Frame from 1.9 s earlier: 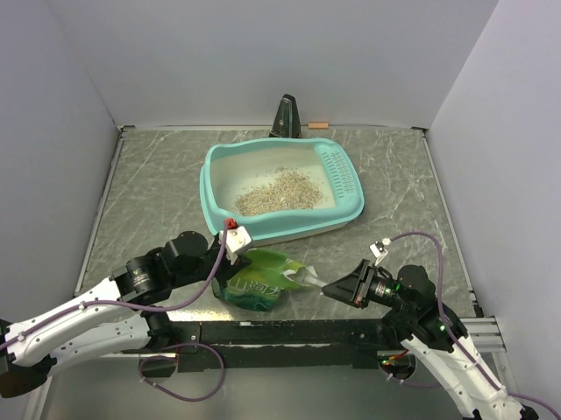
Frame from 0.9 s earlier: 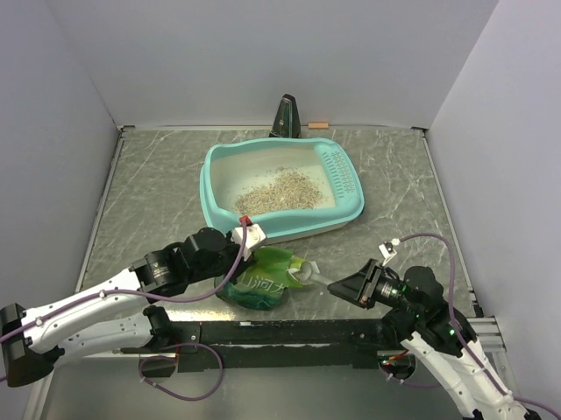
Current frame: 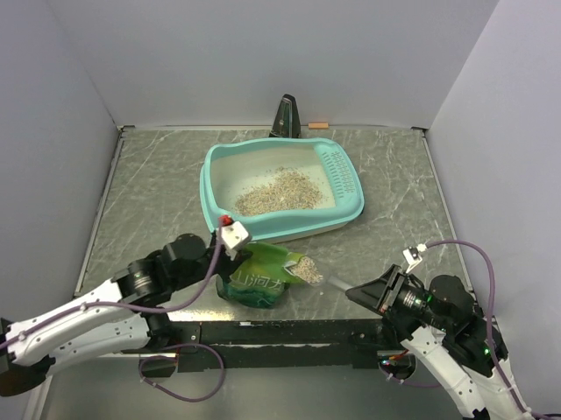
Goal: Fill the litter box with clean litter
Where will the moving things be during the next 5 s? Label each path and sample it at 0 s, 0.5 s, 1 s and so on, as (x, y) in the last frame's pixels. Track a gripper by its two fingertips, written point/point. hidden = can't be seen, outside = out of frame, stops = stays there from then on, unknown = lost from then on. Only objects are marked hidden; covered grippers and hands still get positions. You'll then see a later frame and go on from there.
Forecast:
green litter bag: (259, 276) (255, 276) (253, 273) (253, 271) (254, 269) (247, 263) (232, 260) (229, 257) (231, 254) (229, 246) (228, 246)
clear plastic scoop: (316, 274) (316, 271) (314, 263) (314, 253) (316, 226) (301, 194) (287, 191) (291, 186) hidden hidden (308, 189)
robot's left gripper: (251, 252)/(251, 252) (246, 251)/(246, 251) (238, 249)/(238, 249) (228, 246)/(228, 246) (228, 246)/(228, 246) (220, 238)/(220, 238) (206, 233)/(206, 233) (216, 224)/(216, 224) (220, 220)/(220, 220) (215, 205)/(215, 205) (211, 206)/(211, 206)
robot's right gripper: (347, 291)/(349, 293) (348, 289)/(349, 291) (347, 284)/(348, 287) (345, 278)/(345, 280) (351, 259)/(350, 260) (315, 213)/(316, 216) (303, 197)/(306, 200) (303, 187)/(308, 189) (309, 195)/(316, 193) (311, 182)/(317, 179) (315, 193)/(322, 190)

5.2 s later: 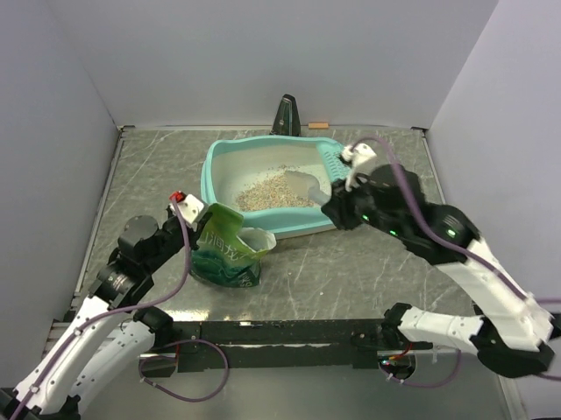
green litter bag: (228, 248) (227, 254) (227, 255) (228, 257) (230, 264) stops
clear plastic scoop: (308, 189) (284, 239) (269, 250) (259, 251) hidden hidden hidden (263, 268) (268, 268) (272, 267) (278, 265)
robot's left gripper: (211, 213)/(211, 213) (212, 221)/(212, 221) (216, 222)/(216, 222) (231, 226)/(231, 226) (236, 238)/(236, 238) stops
robot's right gripper: (323, 208)/(330, 204) (313, 250)/(317, 246) (295, 253)/(300, 251) (274, 254)/(279, 253) (267, 260)/(272, 259) (253, 270)/(257, 270) (264, 274)/(267, 275) (282, 276)/(284, 277) (295, 281)/(296, 282) (302, 282)/(302, 283) (310, 284)/(310, 285)

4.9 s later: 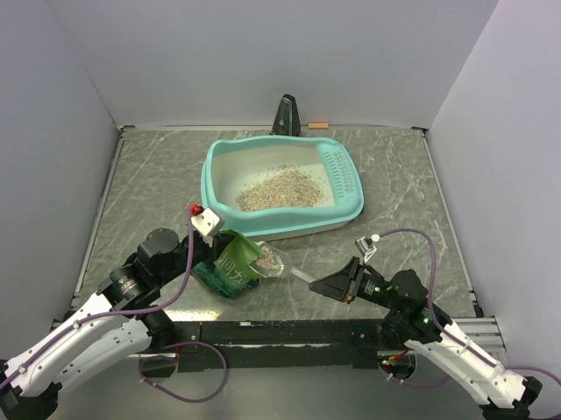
clear plastic scoop: (278, 265) (280, 265) (287, 256) (292, 218) (297, 185) (300, 180) hidden hidden (285, 251) (274, 258) (263, 260)
robot's left gripper: (233, 236)/(233, 236) (228, 234)/(228, 234) (224, 233)/(224, 233) stops
robot's right gripper: (309, 284)/(309, 285) (312, 285)/(312, 286) (318, 281)/(319, 282) (320, 253)/(321, 255) (306, 200)/(309, 204) (308, 182)/(314, 182) (312, 198)/(319, 195) (325, 210)/(332, 207) (317, 266)/(321, 262) (304, 268)/(308, 265) (281, 263)/(286, 261)

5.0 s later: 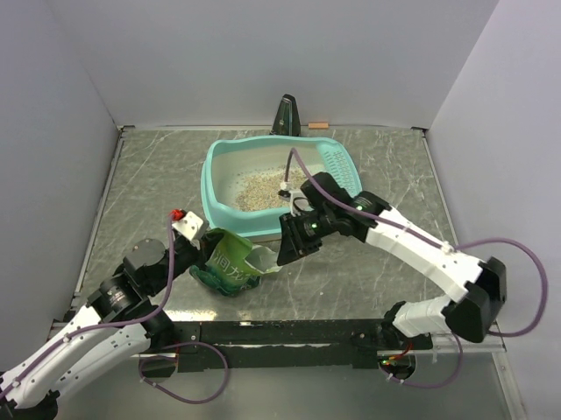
clear plastic scoop: (262, 260) (253, 261) hidden hidden (263, 268) (268, 264) (276, 261) (281, 259) (286, 242) (291, 207) hidden
robot's right gripper: (279, 264)/(284, 262) (261, 263)/(266, 262) (254, 273)/(257, 273) (262, 275)/(264, 275) (280, 281)/(282, 280) (294, 280)/(296, 281) (305, 283)/(306, 284) (311, 285)/(312, 286) (318, 272)/(319, 273) (308, 230)/(310, 233) (301, 193)/(305, 196)

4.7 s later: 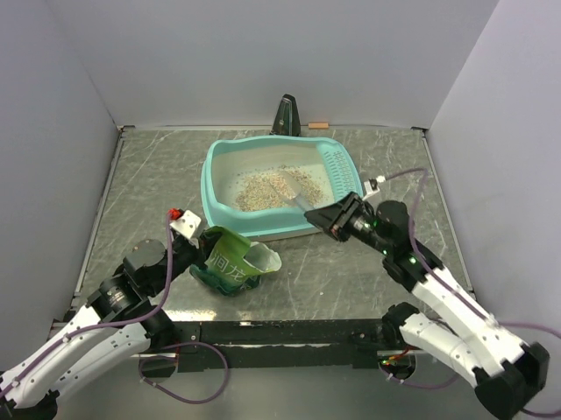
clear plastic scoop: (291, 191) hidden hidden hidden hidden (388, 213) stops
robot's left gripper: (221, 233)/(221, 233) (220, 233)/(220, 233) (220, 233)/(220, 233) (220, 233)/(220, 233) (219, 233)/(219, 233) (219, 233)/(219, 233) (219, 233)/(219, 233) (213, 236)/(213, 236) (205, 237)/(205, 237) (203, 237)/(203, 237) (200, 237)/(200, 237)
robot's right gripper: (305, 214)/(308, 217) (306, 183)/(311, 184) (303, 196)/(309, 193) (360, 183)/(367, 183) (385, 228)/(392, 229) (380, 230)/(387, 233) (369, 224)/(385, 230) (320, 237)/(335, 226) (284, 275)/(290, 250) (262, 272)/(267, 246) (257, 255)/(257, 255)

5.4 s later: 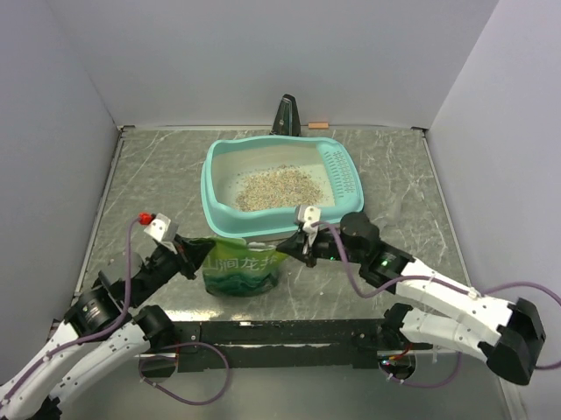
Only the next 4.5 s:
green litter bag: (242, 266) (267, 268) (270, 270) (272, 269) (267, 272) (263, 275) (260, 276) (266, 281) (274, 288) (277, 299)
robot's left gripper: (213, 241)/(213, 241) (242, 244)/(242, 245) (247, 255)/(252, 262) (250, 260)/(250, 260) (242, 264)/(242, 264) (238, 268)/(238, 268) (238, 269)/(238, 269) (246, 267)/(246, 267) (243, 290)/(243, 290) (244, 310)/(244, 310)
robot's right gripper: (276, 246)/(276, 246) (302, 249)/(302, 249) (304, 265)/(310, 249) (307, 268)/(315, 252) (299, 273)/(304, 254) (299, 273)/(300, 265) (296, 273)/(297, 269) (305, 265)/(305, 265) (312, 294)/(312, 294) (314, 315)/(314, 315)

